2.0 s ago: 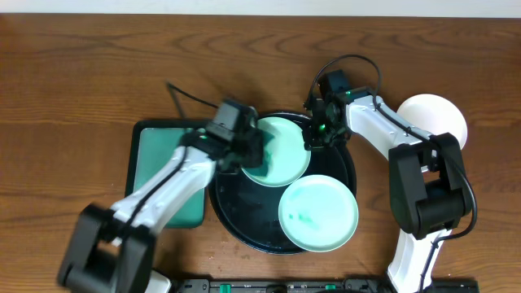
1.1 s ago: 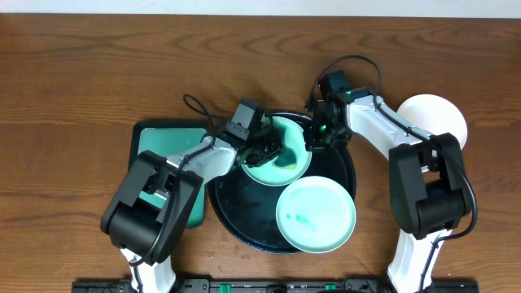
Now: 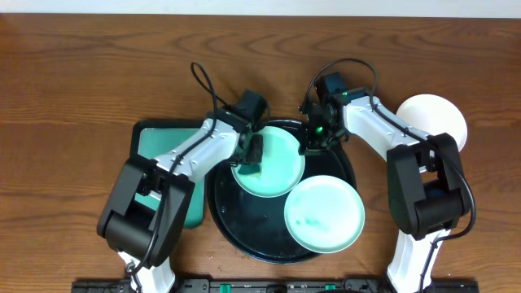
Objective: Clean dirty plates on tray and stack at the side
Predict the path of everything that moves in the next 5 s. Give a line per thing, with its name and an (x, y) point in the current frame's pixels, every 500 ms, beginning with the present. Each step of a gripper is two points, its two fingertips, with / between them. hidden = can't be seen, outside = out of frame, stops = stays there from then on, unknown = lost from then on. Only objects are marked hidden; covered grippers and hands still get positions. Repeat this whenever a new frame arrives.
green and yellow sponge: (252, 158) (281, 173) (267, 160) (248, 153) (197, 155) (172, 167) (168, 176) stops
mint green plate: (268, 161) (271, 165) (272, 163) (272, 161) (272, 161) (272, 161) (272, 161) (274, 160) (291, 144) (297, 126) (281, 141)
robot's left gripper: (246, 158)/(248, 158) (286, 177)/(288, 178) (291, 170)/(293, 170) (241, 143)/(244, 143) (181, 145)/(184, 145) (167, 165)/(169, 164) (153, 168)/(178, 159) (123, 154)/(158, 137) (121, 156)/(157, 140) (136, 153)/(170, 138) (137, 153)/(171, 138)
robot's right gripper: (301, 153)/(301, 153) (303, 154)/(303, 154) (305, 154)/(305, 154) (305, 155)/(305, 155) (305, 154)/(305, 154) (305, 154)/(305, 154) (305, 154)/(305, 154) (306, 154)/(306, 154) (329, 137)/(329, 137) (335, 130)/(335, 130) (316, 127)/(316, 127)

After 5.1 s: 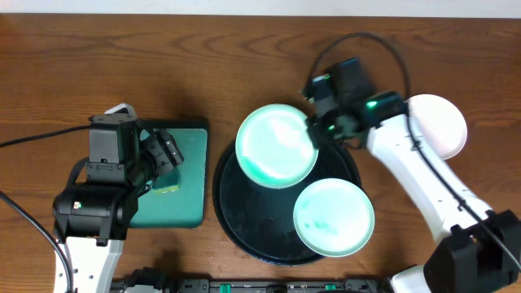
mint green plate: (277, 146) (292, 142) (298, 136) (295, 136) (318, 107) (407, 99) (443, 119) (431, 126) stops
robot's right gripper: (311, 132)/(311, 132) (310, 131)/(310, 131) (303, 122)/(303, 122) (295, 124)/(295, 124) (323, 103)/(323, 103) (461, 117)/(461, 117) (475, 150)/(475, 150) (450, 137)/(460, 156) (444, 82)/(469, 98) (366, 109)/(402, 106) (342, 164)/(369, 166)

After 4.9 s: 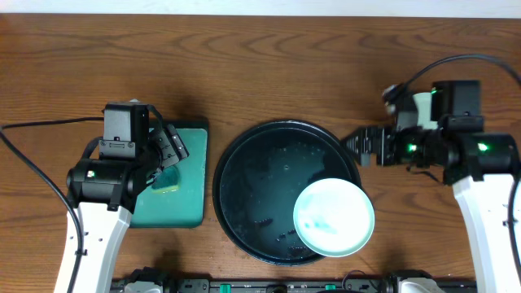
green and yellow sponge: (165, 178) (165, 178) (165, 178) (165, 178) (165, 178) (165, 178) (166, 178) (167, 176) (151, 140) (134, 112) (148, 112)
mint green plate: (334, 216) (334, 216) (331, 215) (321, 197) (307, 180) (298, 180) (295, 182) stops
robot's left gripper: (144, 153)/(177, 138) (144, 153)/(177, 138) (144, 153)/(177, 138) (144, 153)/(177, 138) (141, 153)/(174, 138) (141, 165)/(165, 155) (150, 168)/(167, 161) (161, 165)/(163, 164) (155, 130)/(158, 129) (131, 129)/(134, 129) (149, 125)/(152, 125)
robot's right gripper: (342, 148)/(373, 147) (353, 213)/(382, 227) (355, 211)/(372, 222) (364, 204)/(364, 204) (338, 185)/(338, 185) (330, 185)/(330, 185) (328, 187)/(328, 187) stops

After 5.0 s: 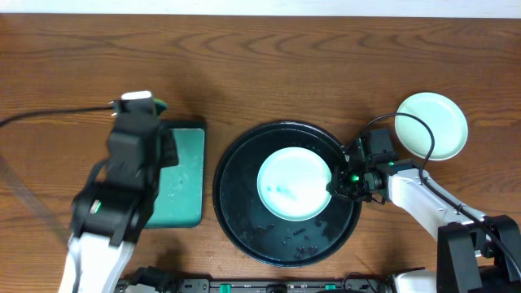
green and yellow sponge: (148, 112) (190, 131) (232, 150) (265, 165) (284, 175) (287, 189) (293, 191) (302, 186) (303, 187) (282, 179) (264, 164)
robot's left gripper: (149, 125)/(152, 125) (182, 163)/(184, 162) (207, 147)/(209, 147) (271, 170)/(273, 170) (291, 172)/(293, 172) (304, 199)/(306, 199) (264, 181)/(266, 181) (292, 162)/(294, 162) (312, 190)/(314, 190) (279, 172)/(281, 172) (266, 162)/(268, 163)

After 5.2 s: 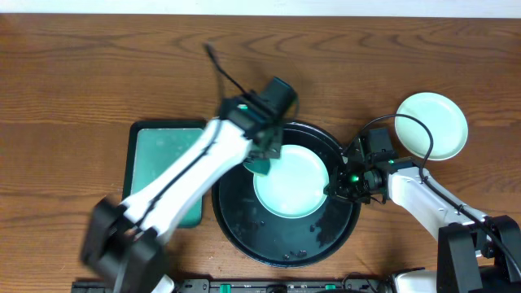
green and yellow sponge: (260, 159) (208, 175) (176, 186) stops
mint green plate: (291, 181) (291, 183) (291, 184) (291, 185) (282, 166) (294, 164) (344, 166) (366, 164) (371, 163) stops
robot's left gripper: (258, 146)/(261, 147) (175, 149)/(177, 148) (158, 182)/(176, 173) (142, 170)/(173, 155) (131, 170)/(164, 155) (142, 170)/(174, 155) (144, 171)/(176, 155) (144, 171)/(176, 156) stops
robot's right gripper: (325, 192)/(325, 192) (325, 192)/(325, 192) (325, 192)/(325, 192) (325, 192)/(325, 192) (315, 168)/(315, 168) (325, 141)/(325, 141) (358, 130)/(358, 130) (347, 156)/(366, 159) (375, 170)/(403, 198) (415, 170)/(431, 205) (396, 169)/(408, 192)

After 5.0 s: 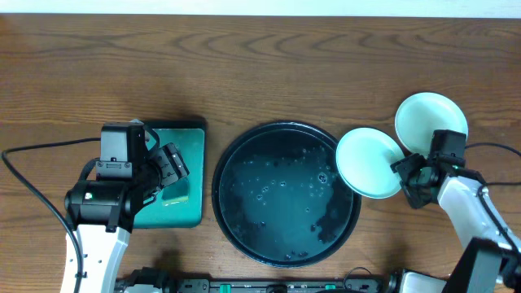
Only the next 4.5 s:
mint green plate: (371, 163) (366, 147) (336, 144) (315, 151) (324, 140) (339, 125) (350, 133) (341, 129) (298, 119) (420, 132)
robot's right gripper: (396, 169)/(408, 192) (386, 173)/(386, 173) (366, 160)/(366, 160) (350, 147)/(350, 147) (356, 118)/(356, 118) (354, 118)/(354, 118) (357, 119)/(357, 119) (348, 124)/(348, 124) (333, 127)/(333, 127) (459, 150)/(459, 150)

